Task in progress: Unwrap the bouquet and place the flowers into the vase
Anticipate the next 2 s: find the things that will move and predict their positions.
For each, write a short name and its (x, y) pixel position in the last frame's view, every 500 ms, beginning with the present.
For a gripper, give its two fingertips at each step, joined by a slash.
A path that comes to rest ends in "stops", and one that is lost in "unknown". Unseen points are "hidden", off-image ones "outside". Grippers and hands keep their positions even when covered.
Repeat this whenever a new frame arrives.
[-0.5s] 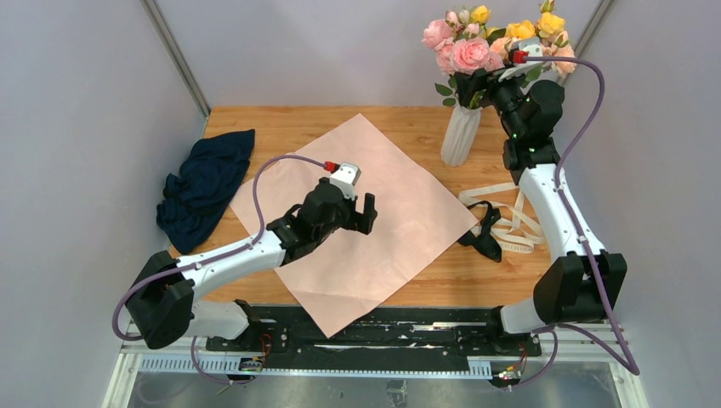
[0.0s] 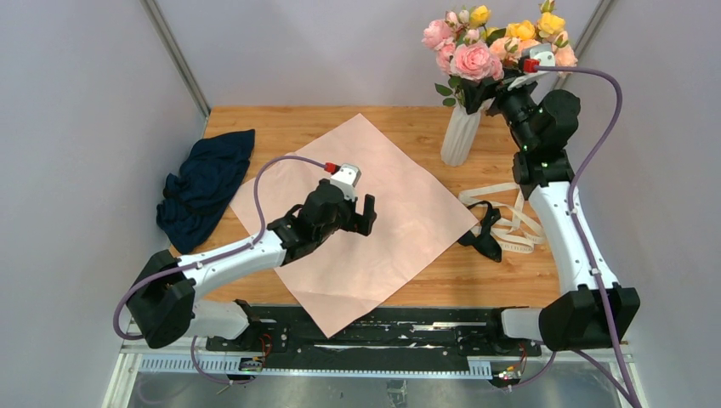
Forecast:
pink and yellow rose bouquet: (498, 52) (497, 52) (497, 49) (498, 40) (524, 40)
robot's right gripper: (463, 79)/(497, 68) (477, 80)/(479, 79) (479, 75)/(479, 75) (479, 73)/(479, 73) (478, 81)/(478, 81)

